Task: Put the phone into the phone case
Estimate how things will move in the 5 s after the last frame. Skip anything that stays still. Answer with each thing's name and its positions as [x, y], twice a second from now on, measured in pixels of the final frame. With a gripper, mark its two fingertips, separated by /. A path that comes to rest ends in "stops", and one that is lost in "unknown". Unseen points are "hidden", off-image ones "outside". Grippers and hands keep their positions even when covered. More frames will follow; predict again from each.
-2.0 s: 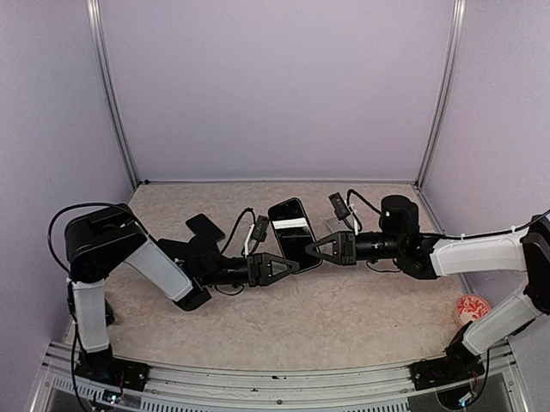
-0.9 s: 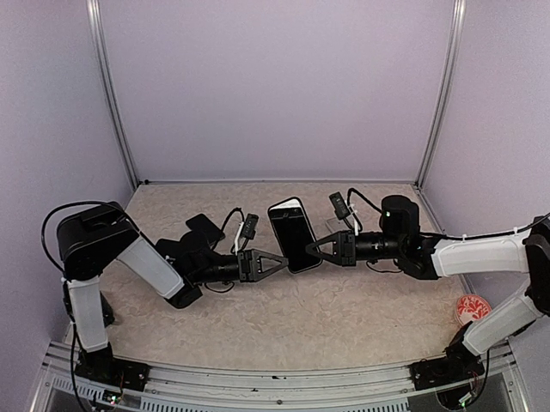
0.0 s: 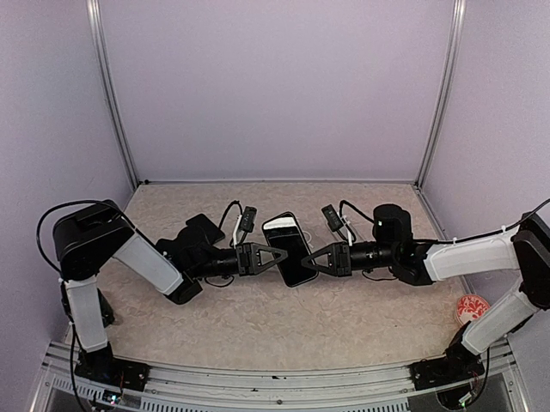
black phone with light rim: [290, 249] [287, 249] [284, 249] [283, 253] [283, 252] [281, 235] [277, 227] [272, 222] [263, 217] [230, 199] [200, 192]
robot's left gripper: [287, 255]/[287, 255] [286, 254]/[286, 254] [280, 253]/[280, 253] [277, 258]/[278, 259] [271, 257]/[273, 258] [254, 250]/[258, 249] [266, 248]/[268, 247] [270, 244]/[270, 243] [261, 238]/[261, 237] [225, 212]/[226, 211] [197, 206]/[198, 205]
robot's right gripper: [302, 263]/[303, 262] [300, 264]/[302, 263] [293, 261]/[294, 261] [292, 267]/[293, 266] [293, 264]/[293, 264] [290, 244]/[290, 244] [284, 236]/[284, 237] [278, 234]/[279, 235] [279, 228]/[281, 231] [289, 229]/[294, 231] [295, 243]/[300, 244]

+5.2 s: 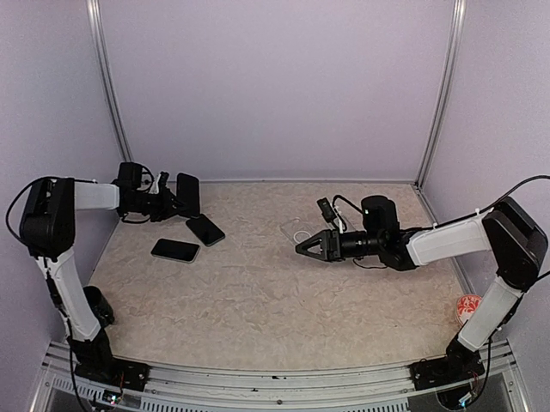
black phone with light rim: [187, 196] [171, 212] [172, 214] [172, 213] [171, 214] stops
robot's left gripper: [185, 209]/[187, 207] [169, 222]/[170, 221] [167, 221]/[170, 218] [166, 219]/[168, 217] [164, 218]/[167, 216] [159, 217]/[165, 213] [156, 214]/[164, 209] [173, 209]/[189, 201] [187, 215]/[207, 208] [188, 217]/[208, 211] [194, 218]/[213, 212]
robot's right gripper: [297, 248]/[302, 250] [299, 253]/[304, 254] [299, 253]/[303, 254] [297, 258]/[301, 259] [295, 260]/[300, 261] [294, 262]/[298, 263] [293, 263]/[297, 265] [292, 263]/[297, 265] [294, 257]/[301, 257] stops

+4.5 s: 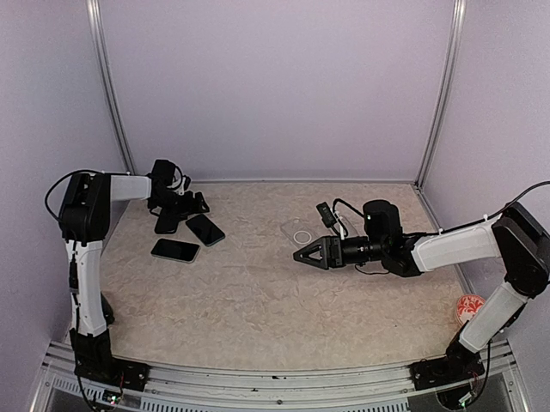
black phone with teal edge: [205, 229] [215, 236] [225, 242] [235, 249] [238, 252] [238, 252] [249, 258] [269, 267] [271, 274] [272, 281] [271, 285]
robot's left gripper: [188, 218]/[209, 211] [194, 218]/[214, 212] [200, 220]/[220, 215] [233, 228]/[252, 225] [222, 224]/[244, 220] [221, 239]/[245, 236] [241, 249]/[265, 248] [265, 255]/[286, 259] [274, 251]/[292, 256] [287, 268]/[300, 276] [287, 273]/[298, 281]
robot's right gripper: [294, 257]/[303, 257] [294, 258]/[304, 258] [293, 255]/[302, 255] [293, 255]/[303, 255] [295, 255]/[305, 255] [295, 256]/[305, 256] [296, 257]/[307, 257] [308, 244]/[320, 244] [312, 243]/[324, 243] [318, 242]/[331, 243] [321, 242]/[335, 241]

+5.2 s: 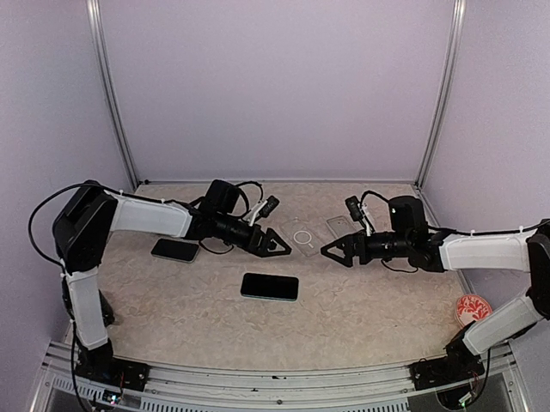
robot's left gripper: [276, 248]/[290, 252] [252, 237]/[273, 238] [222, 238]/[248, 239] [204, 229]/[230, 228] [202, 230]/[227, 227] [204, 232]/[229, 229] [204, 237]/[228, 234] [204, 240]/[228, 236] [213, 250]/[235, 246] [227, 268]/[246, 264] [248, 274]/[262, 270]
robot's right gripper: [322, 250]/[337, 244] [310, 272]/[324, 245] [298, 289]/[304, 256] [287, 296]/[291, 264] [284, 302]/[287, 272] [281, 303]/[283, 274] [279, 301]/[281, 277] [279, 300]/[281, 278] [284, 303]/[287, 280] [284, 298]/[286, 274] [284, 297]/[286, 271]

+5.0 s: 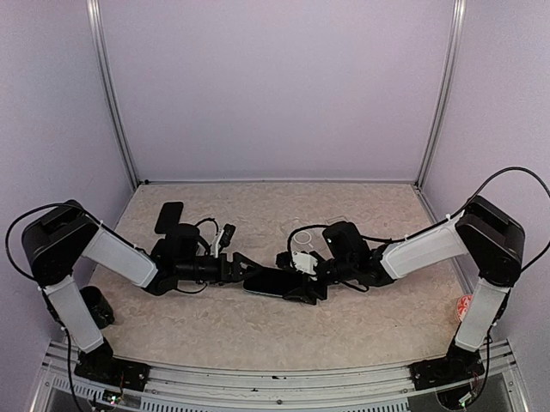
black phone with teal edge: [272, 282] [272, 280] [273, 276] [276, 278] [276, 274] [274, 255] [273, 245] [275, 243] [278, 247] stops
robot's left gripper: [247, 273]/[262, 269] [259, 277]/[268, 274] [263, 277]/[266, 276] [266, 277]/[267, 277] [265, 274]/[266, 273] [264, 254]/[264, 254] [259, 245]/[259, 246] [262, 245]/[262, 246] [265, 249]/[265, 250] stops
robot's right gripper: [284, 297]/[286, 272] [283, 295]/[285, 269] [284, 293]/[287, 266] [284, 289]/[290, 258] [289, 268]/[304, 232] [296, 249]/[317, 217] [292, 261]/[303, 229] [287, 269]/[290, 243] [285, 261]/[286, 250] [286, 256]/[286, 253] [287, 258]/[287, 257]

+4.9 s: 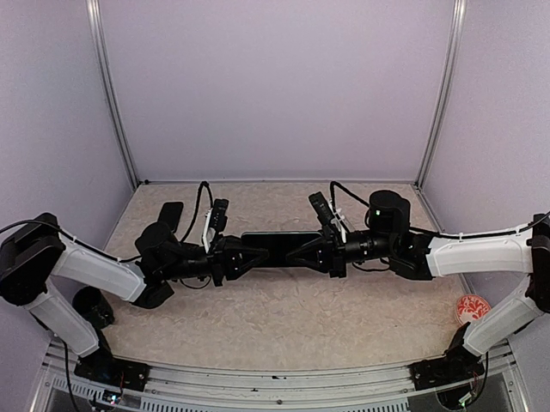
black phone with teal edge: [281, 249] [287, 245] [300, 231] [311, 228] [312, 228] [310, 233] [302, 242] [294, 252] [296, 258] [300, 261] [304, 263]
clear phone case with white ring: [302, 237] [302, 237] [302, 237] [302, 237] [302, 237] [301, 238] [292, 248] [282, 258] [281, 270] stops
robot's left gripper: [267, 249]/[267, 252] [259, 233]/[264, 247] [253, 234]/[260, 247] [251, 239]/[259, 252] [250, 241]/[258, 253] [249, 241]/[257, 253] [247, 240]/[255, 251] [239, 236]/[250, 242] [226, 243]/[243, 241] [230, 256]/[248, 252] [244, 259]/[262, 255]
robot's right gripper: [287, 257]/[287, 256] [293, 251]/[293, 250] [305, 237]/[306, 235] [315, 234]/[317, 233] [312, 231]/[313, 230] [311, 235]/[312, 235] [305, 241]/[307, 240] [298, 256]/[299, 255] [302, 269]/[303, 268] [302, 262]/[304, 262] [305, 267]/[307, 267]

